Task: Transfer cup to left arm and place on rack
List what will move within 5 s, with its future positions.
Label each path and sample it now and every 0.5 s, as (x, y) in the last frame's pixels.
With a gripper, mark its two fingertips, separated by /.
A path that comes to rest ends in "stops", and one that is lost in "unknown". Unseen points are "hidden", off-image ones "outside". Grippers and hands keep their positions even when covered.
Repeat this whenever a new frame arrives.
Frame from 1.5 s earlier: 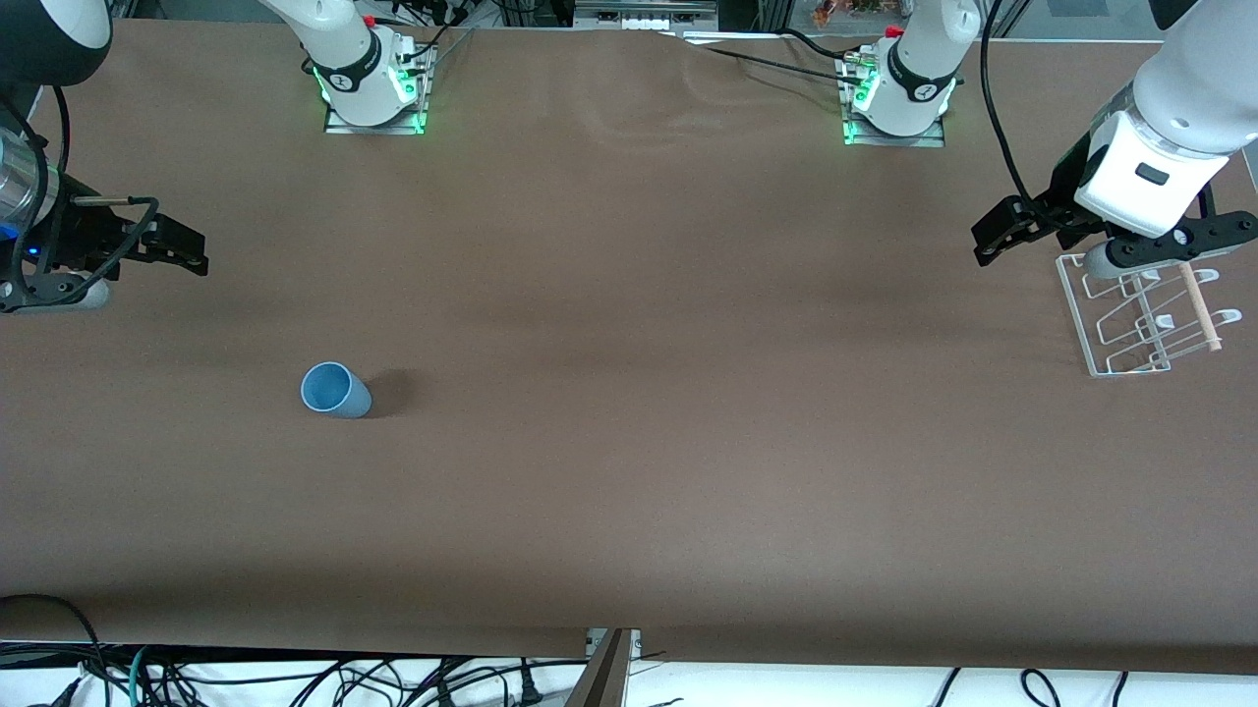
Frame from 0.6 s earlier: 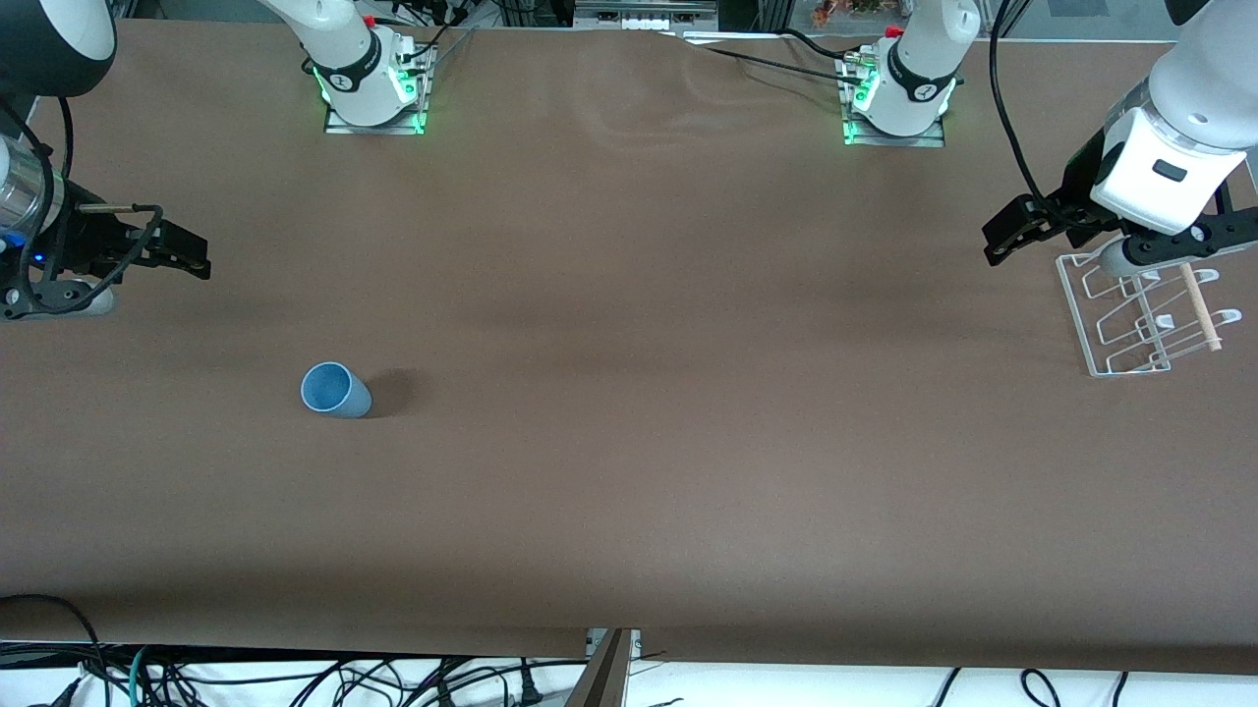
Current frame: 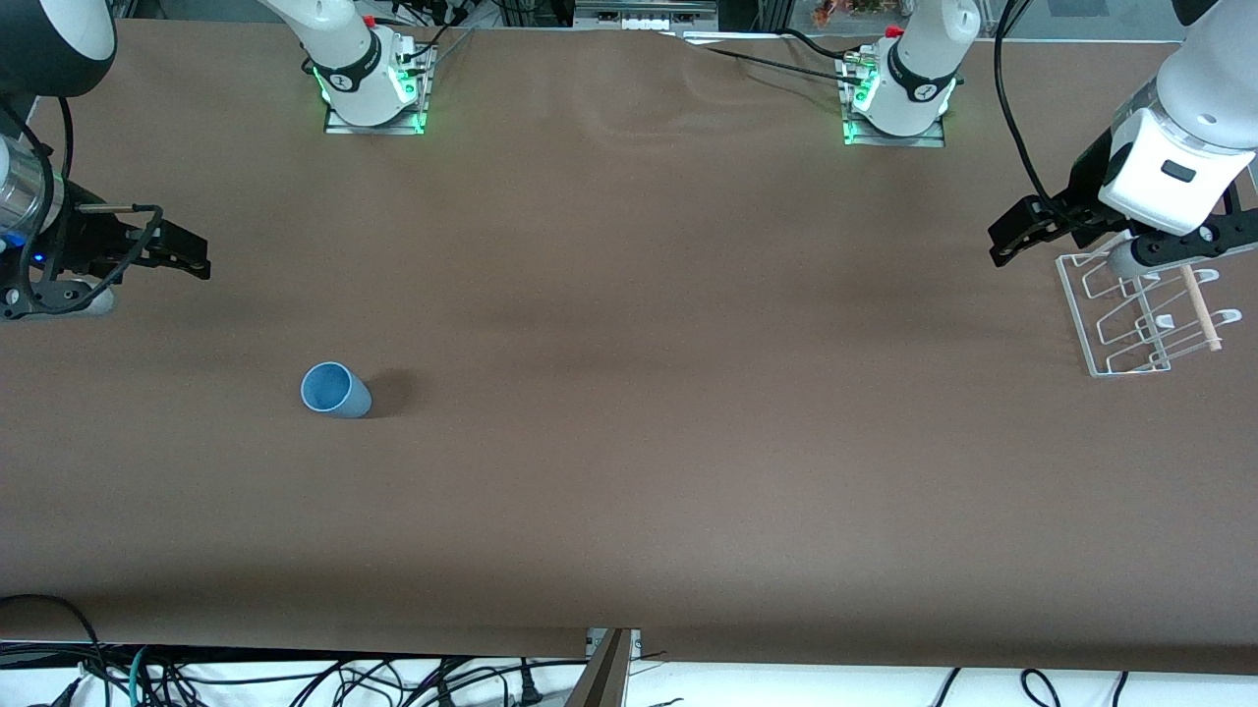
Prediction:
blue plastic cup: (336, 391) (336, 391) (336, 391) (336, 391) (336, 391) (336, 391) (336, 391) (338, 390) (344, 386) (401, 394) (493, 409)
robot's left gripper: (995, 258)/(1071, 241) (998, 258)/(1075, 241) (1000, 258)/(1077, 241) (1003, 257)/(1080, 240) (1004, 258)/(1081, 240) (1003, 259)/(1081, 241) (1005, 260)/(1083, 242) (1011, 273)/(1087, 254) (1010, 277)/(1086, 258) (1000, 281)/(1076, 264) (994, 288)/(1069, 271)
robot's right gripper: (124, 276)/(204, 272) (124, 276)/(204, 272) (127, 280)/(206, 276) (151, 327)/(225, 325) (193, 383)/(258, 381) (234, 393)/(294, 390) (259, 381)/(314, 379) (276, 382)/(327, 381) (305, 381)/(319, 380) (343, 394)/(346, 394) (452, 403)/(455, 403)

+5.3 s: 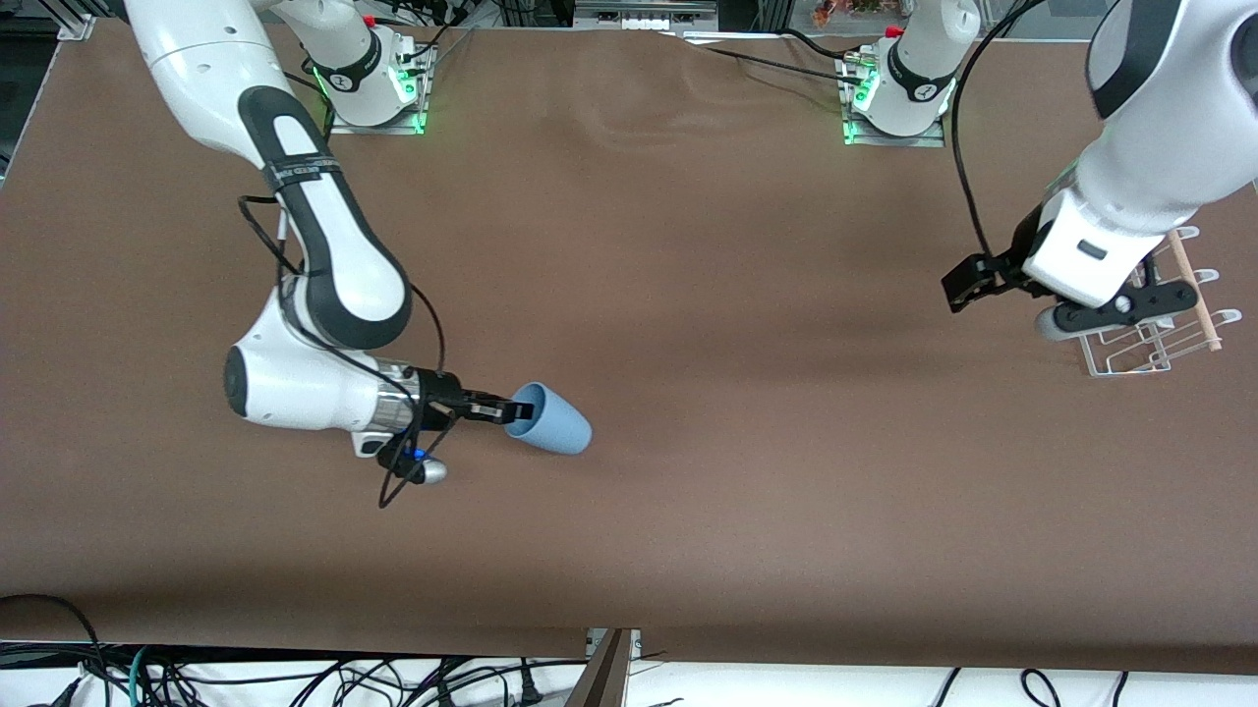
blue plastic cup: (548, 418) (621, 403) (666, 371) (675, 367) (680, 363) (683, 354) (684, 353) (684, 358) (690, 361) (729, 367) (903, 356)
robot's left gripper: (955, 302)/(1029, 288) (942, 317)/(1014, 305) (876, 333)/(944, 364) (751, 338)/(798, 386) (714, 325)/(747, 373) (709, 328)/(745, 377) (702, 338)/(736, 387) (690, 349)/(722, 399) (686, 358)/(711, 397) (724, 361)/(751, 400) (908, 325)/(951, 356)
robot's right gripper: (526, 410)/(528, 411) (604, 388)/(606, 389) (647, 356)/(649, 358) (661, 346)/(663, 348) (661, 346)/(663, 348) (663, 335)/(665, 337) (666, 334)/(668, 336) (670, 335)/(672, 337) (670, 338)/(671, 340) (672, 332)/(685, 347) (614, 340)/(648, 369)

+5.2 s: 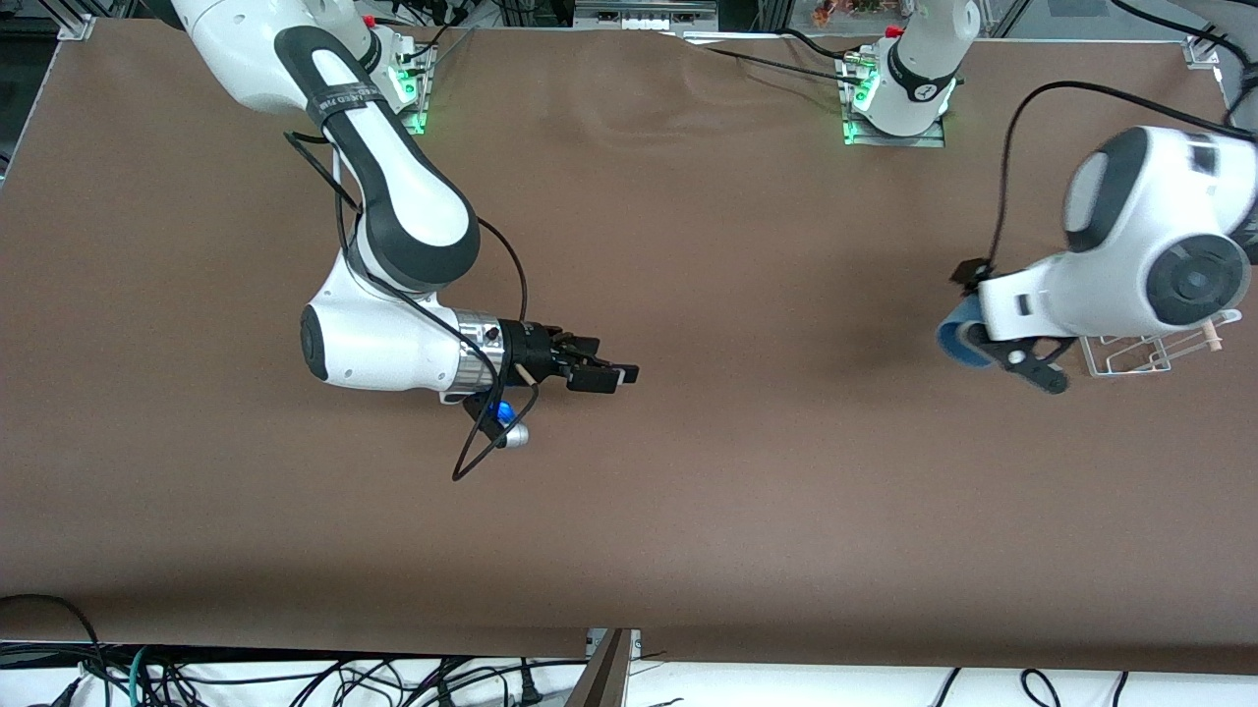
blue plastic cup: (973, 334) (1126, 246) (1206, 207) (1183, 220) (1164, 227) (1157, 228) (1155, 226) (1147, 228) (1130, 237) (1112, 247) (1105, 251)
robot's left gripper: (965, 291)/(1008, 318) (1131, 192)/(1186, 207) (1184, 179)/(1243, 196) (1187, 183)/(1238, 207) (1169, 193)/(1216, 218) (1175, 194)/(1219, 220) (1171, 190)/(1214, 216) (1181, 177)/(1225, 203) (1177, 180)/(1220, 205) (1168, 182)/(1218, 211) (1159, 188)/(1220, 219)
robot's right gripper: (598, 348)/(634, 373) (493, 386)/(543, 403) (304, 360)/(369, 370) (184, 302)/(262, 314) (137, 287)/(218, 291) (135, 279)/(216, 280) stops

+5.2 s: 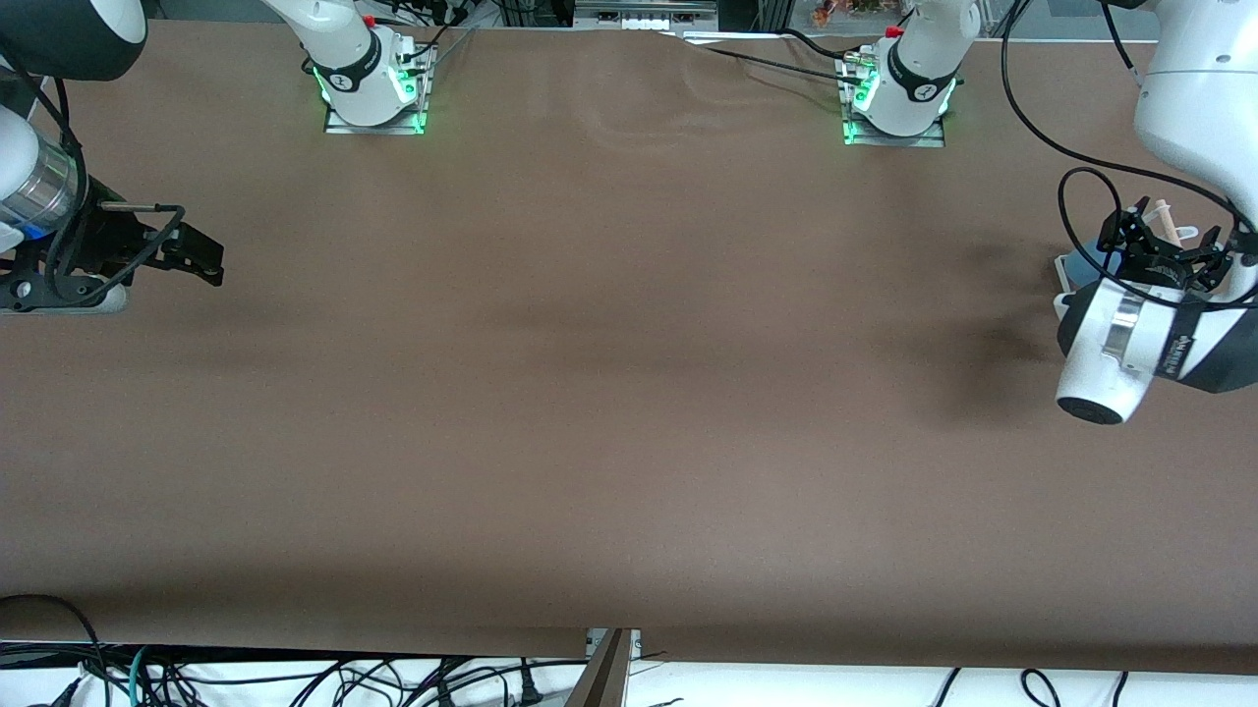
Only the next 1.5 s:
robot's left gripper: (1146, 201)/(1212, 228) (1092, 237)/(1163, 257) (1066, 249)/(1147, 267) (1025, 235)/(1113, 248)

